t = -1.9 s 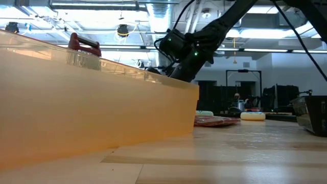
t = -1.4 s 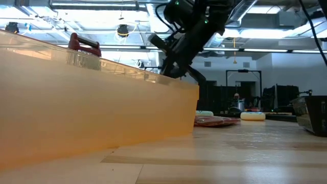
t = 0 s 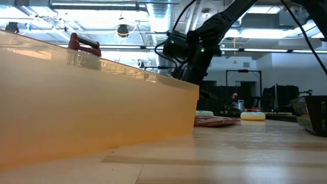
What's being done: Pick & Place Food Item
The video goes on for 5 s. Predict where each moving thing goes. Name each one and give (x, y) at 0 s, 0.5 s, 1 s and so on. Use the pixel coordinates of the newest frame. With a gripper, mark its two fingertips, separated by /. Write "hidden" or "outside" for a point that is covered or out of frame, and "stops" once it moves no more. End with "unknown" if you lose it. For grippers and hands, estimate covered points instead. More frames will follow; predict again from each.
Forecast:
orange and white glue stick: hidden hidden (184, 81) (199, 51) (216, 9) (200, 2) (189, 0) (195, 8) (182, 57) hidden hidden
robot's right gripper: (169, 112)/(182, 117) (170, 117)/(181, 121) (179, 111)/(185, 113) (214, 24)/(218, 32) outside/(246, 9) outside outside outside/(201, 2) (185, 47)/(189, 51) (166, 83)/(170, 84) (164, 87)/(168, 88)

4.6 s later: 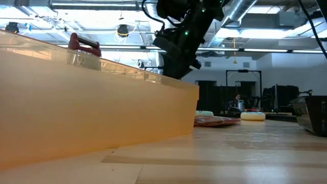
robot's left gripper: outside outside outside outside (118, 5)/outside (150, 53)/(148, 48) (165, 70)/(162, 66) (172, 84)/(169, 82) (170, 85)/(168, 83) (169, 87)/(167, 85) (168, 90)/(167, 88)
robot's right gripper: (164, 84)/(168, 85) (165, 88)/(168, 89) (162, 87)/(168, 89) (158, 70)/(165, 74) (188, 37)/(194, 42) (219, 31)/(227, 37) (234, 32)/(242, 40) (240, 31)/(248, 38) stops

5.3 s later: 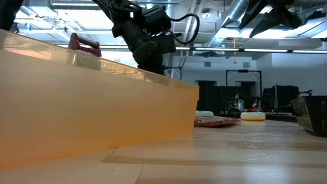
robot's left gripper: (168, 90)/(168, 88) (171, 81)/(172, 80) (130, 55)/(133, 52) (99, 61)/(103, 60) (102, 79)/(107, 78) (104, 88)/(109, 87) (104, 88)/(109, 87) (104, 87)/(110, 87) (107, 86)/(114, 85) (106, 86)/(114, 85) (106, 83)/(115, 82)

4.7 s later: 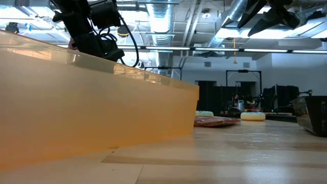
robot's left gripper: (106, 86)/(114, 85) (105, 74)/(115, 72) (124, 18)/(127, 8) outside outside outside outside outside outside outside outside
robot's right gripper: (239, 28)/(247, 36) (239, 28)/(247, 36) (239, 28)/(247, 36) (238, 27)/(246, 35) (238, 25)/(246, 33) (245, 15)/(252, 26) (247, 12)/(254, 23) stops

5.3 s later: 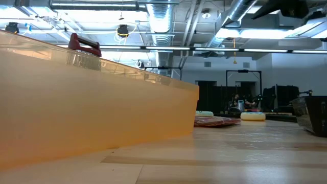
white donut with blue drizzle: hidden hidden (193, 0) (197, 0) (203, 0) (201, 0) (200, 0) (199, 0) (199, 0) (199, 0) hidden
robot's left gripper: outside outside (166, 2)/outside outside outside outside outside outside outside outside outside
robot's right gripper: (245, 6)/(252, 19) outside/(248, 5) outside outside outside outside outside outside outside outside outside

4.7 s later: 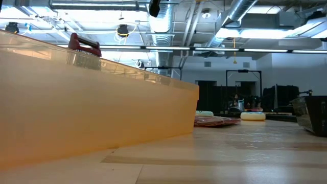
white donut with blue drizzle: (199, 0) hidden (207, 0) (265, 6) (317, 33) (324, 64) (320, 88) (320, 99) (324, 103) (325, 105) (325, 106)
robot's left gripper: outside outside outside outside (156, 2)/outside outside outside outside outside stops

